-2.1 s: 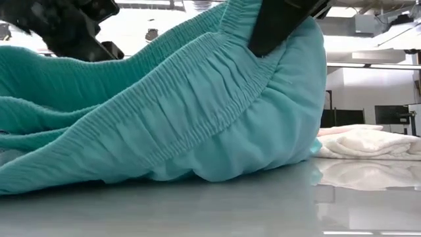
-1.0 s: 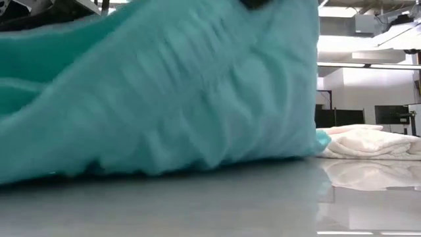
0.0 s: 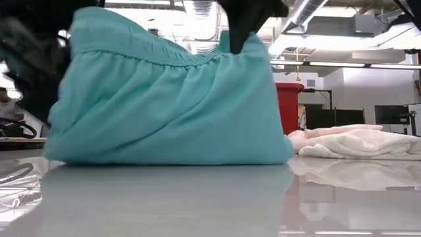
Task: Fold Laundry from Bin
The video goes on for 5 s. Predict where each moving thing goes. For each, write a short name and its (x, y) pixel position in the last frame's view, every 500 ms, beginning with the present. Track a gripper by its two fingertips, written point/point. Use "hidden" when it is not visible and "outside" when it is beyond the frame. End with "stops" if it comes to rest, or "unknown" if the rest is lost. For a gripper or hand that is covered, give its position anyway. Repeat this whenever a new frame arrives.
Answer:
teal shorts: (168, 102) (187, 111) (207, 119) (223, 129) (224, 138) (224, 138) (224, 138) (224, 138) (216, 133) (217, 135) (217, 137)
robot's left gripper: (80, 149)/(80, 149) (76, 71)/(76, 71) (84, 62)/(84, 62) (84, 61)/(84, 61) (79, 59)/(79, 59) (68, 46)/(68, 46) (74, 38)/(74, 38) (72, 45)/(72, 45) (75, 48)/(75, 48) (96, 55)/(96, 55) (160, 56)/(160, 56)
robot's right gripper: (241, 57)/(242, 57) (212, 73)/(213, 73) (218, 88)/(219, 88) (243, 98)/(245, 97) (236, 100)/(248, 99) (179, 114)/(194, 114) (173, 124)/(190, 126) (187, 133)/(189, 133) (187, 110)/(188, 110) (187, 115)/(197, 117) (213, 84)/(223, 86)

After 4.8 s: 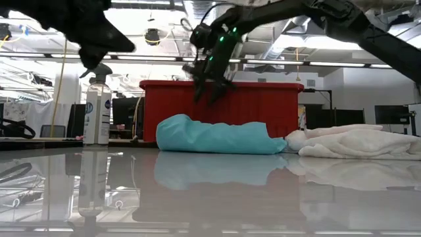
teal shorts: (217, 137) (218, 138) (219, 139) (214, 140) (205, 142) (196, 143) (191, 143) (183, 142) (194, 141) stops
robot's left gripper: (135, 47)/(135, 47) (194, 83)/(194, 83) (234, 131)/(234, 131) (225, 174)/(225, 174) (152, 180)/(152, 180) (140, 112)/(140, 112) (140, 110)/(140, 110) (142, 110)/(142, 110) (145, 109)/(145, 109) (175, 32)/(175, 32) outside
robot's right gripper: (197, 101)/(209, 104) (242, 59)/(249, 62) outside outside (289, 9)/(290, 13) (180, 76)/(189, 93) (152, 118)/(162, 131) (155, 115)/(155, 115) (186, 127)/(190, 129) (233, 94)/(239, 101) (222, 79)/(226, 97)

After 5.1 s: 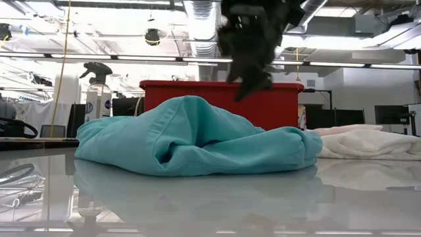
teal shorts: (196, 141) (196, 141) (196, 141) (196, 141) (196, 141) (196, 141) (196, 141) (190, 140) (191, 139) (188, 142) (184, 144)
robot's left gripper: outside (148, 56)/(155, 34) (144, 66)/(148, 46) (135, 96)/(140, 79) (126, 117)/(131, 100) (130, 126)/(135, 108) (132, 135)/(138, 116) (135, 138)/(141, 118) stops
robot's right gripper: (229, 84)/(237, 102) (280, 86)/(306, 106) (249, 106)/(285, 141) (280, 96)/(324, 133) (264, 103)/(300, 135) (266, 101)/(304, 134) (273, 114)/(312, 143) (228, 129)/(256, 165) (236, 106)/(262, 146) (214, 96)/(234, 133) (211, 126)/(234, 157)

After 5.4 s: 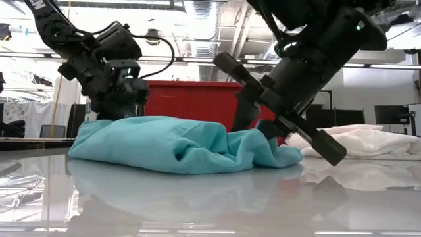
teal shorts: (181, 146) (231, 126) (271, 105) (293, 86) (309, 75) (323, 88) (337, 107) (341, 116) (339, 119) (340, 121) (343, 122)
robot's left gripper: (137, 140)/(139, 134) (168, 123)/(168, 123) (222, 64)/(222, 64) (278, 31)/(278, 31) (294, 16)/(294, 16) (296, 46)/(296, 46) (293, 100)/(293, 100) (290, 100)/(294, 93) (274, 86)/(277, 74) (256, 9)/outside outside
robot's right gripper: (225, 152)/(230, 158) (259, 127)/(261, 129) (302, 70)/(303, 71) (311, 36)/(313, 36) (316, 33)/(317, 34) (342, 60)/(343, 60) (369, 88)/(374, 88) (365, 92)/(389, 88) (323, 69)/(342, 72) (303, 104)/(306, 103) (318, 142)/(321, 140)

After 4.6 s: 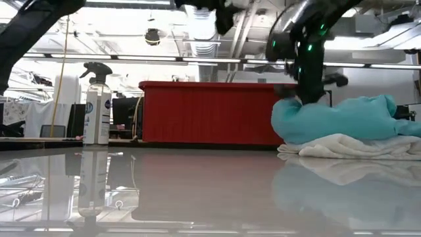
teal shorts: (340, 121) (343, 122) (342, 122) (341, 122) (341, 122) (342, 123) (341, 123) (335, 124) stops
folded white towel: (355, 146) (355, 146) (355, 146) (355, 146) (355, 146) (355, 146) (338, 146) (305, 146) (295, 146) stops
robot's left gripper: (248, 5)/outside outside outside outside outside outside outside outside outside outside outside
robot's right gripper: (308, 113)/(308, 113) (315, 134)/(319, 133) (323, 98)/(326, 98) (369, 95)/(369, 94) (374, 108)/(372, 99) (384, 127)/(376, 109) (364, 113)/(364, 112) (270, 100)/(276, 101) (324, 74)/(342, 73) (316, 99)/(336, 102) (312, 122)/(330, 122)

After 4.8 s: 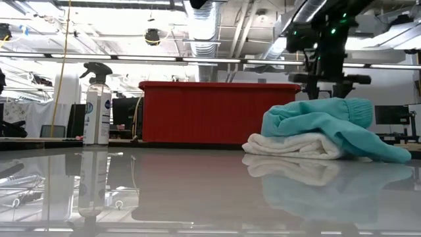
teal shorts: (332, 126) (335, 124) (339, 121) (343, 119) (343, 121) (342, 122) (341, 124) (341, 124) (343, 124) (346, 125) (347, 125)
robot's left gripper: outside outside outside outside outside (233, 3)/outside (263, 36)/(264, 26) (282, 64)/(285, 55) (283, 60)/(285, 49) (282, 61)/(284, 50) (281, 64)/(283, 53)
robot's right gripper: (312, 113)/(331, 114) (313, 133)/(326, 133) (321, 104)/(322, 104) (366, 97)/(369, 96) (366, 116)/(375, 112) (363, 93)/(382, 89) (349, 84)/(367, 83) (331, 89)/(347, 90) (325, 108)/(340, 108) (341, 126)/(353, 123) (364, 106)/(372, 104)

